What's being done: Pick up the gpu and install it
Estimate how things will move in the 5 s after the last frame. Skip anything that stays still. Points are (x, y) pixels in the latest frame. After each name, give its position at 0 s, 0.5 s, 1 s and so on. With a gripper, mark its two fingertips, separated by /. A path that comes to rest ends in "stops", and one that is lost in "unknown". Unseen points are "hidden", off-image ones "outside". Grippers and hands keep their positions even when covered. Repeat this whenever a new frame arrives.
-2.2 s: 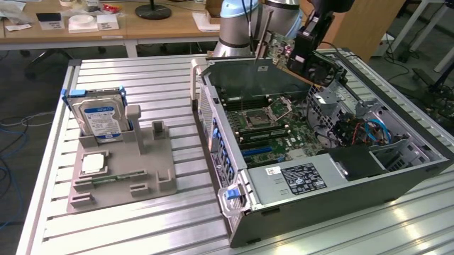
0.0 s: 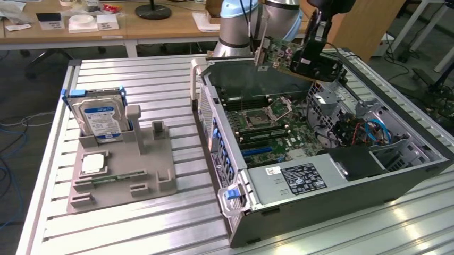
graphics card: (299, 60) (299, 60) (298, 61) (297, 62) (296, 63) (296, 64) (295, 65) stops
black robot gripper: (302, 73)/(305, 68) (303, 74)/(305, 69) (302, 75)/(303, 69) (300, 75)/(301, 70) (298, 76)/(299, 70) (296, 77)/(297, 71) (294, 77)/(295, 71) stops

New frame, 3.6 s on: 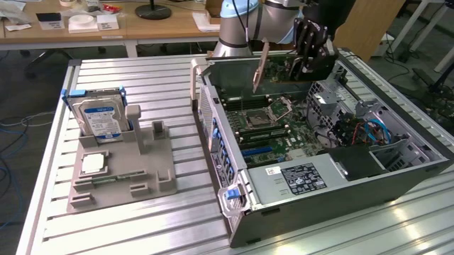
graphics card: (294, 67) (294, 67) (294, 67) (294, 67) (293, 68) (292, 69) (291, 71) (289, 74) (288, 77) (287, 79) (287, 81)
black robot gripper: (292, 78)/(292, 72) (292, 78)/(292, 73) (292, 79)/(292, 73) (292, 79)/(292, 73) (291, 79)/(291, 73) (289, 79)/(289, 74) (288, 81)/(288, 76) (286, 84)/(286, 79) (285, 87)/(285, 81) stops

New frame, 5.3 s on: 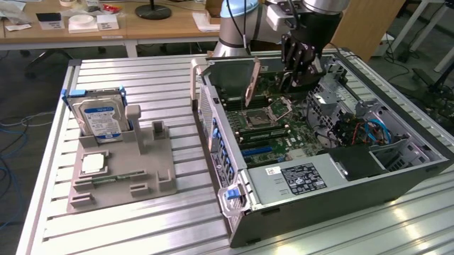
graphics card: (287, 81) (287, 81) (287, 81) (287, 81) (286, 82) (285, 83) (284, 85) (281, 89) (278, 92) (277, 96) (274, 100)
black robot gripper: (283, 90)/(283, 84) (283, 91)/(283, 85) (283, 91)/(283, 85) (283, 91)/(283, 85) (283, 91)/(283, 85) (283, 92)/(283, 87) (282, 94)/(282, 89) (278, 98)/(278, 92) (275, 102)/(275, 96) (274, 106)/(274, 100) (271, 109)/(271, 103)

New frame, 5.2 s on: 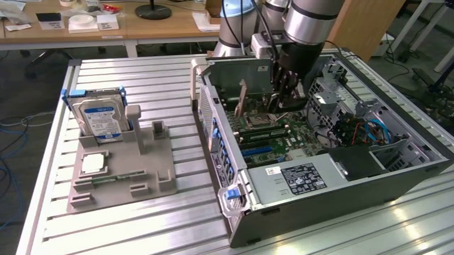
graphics card: (272, 101) (270, 104) (269, 108) (269, 111) (269, 115) (268, 118) (267, 122) (267, 124) (266, 126) (266, 129) (265, 131)
black robot gripper: (270, 110)/(270, 104) (268, 113)/(268, 107) (267, 116)/(267, 110) (267, 119)/(267, 113) (267, 122)/(267, 116) (266, 125)/(266, 119) (266, 128)/(266, 123) (265, 130)/(265, 125) (265, 132)/(265, 127) (264, 135)/(264, 129) (264, 137)/(264, 131)

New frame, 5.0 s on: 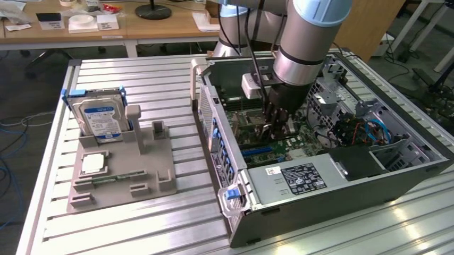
graphics card: (265, 131) (264, 133) (263, 136) (262, 137) (261, 138) (261, 140) (260, 143) stops
black robot gripper: (264, 137)/(264, 131) (263, 139)/(263, 133) (262, 140)/(262, 135) (261, 142)/(261, 136) (260, 143)/(260, 137) (259, 144)/(259, 138) stops

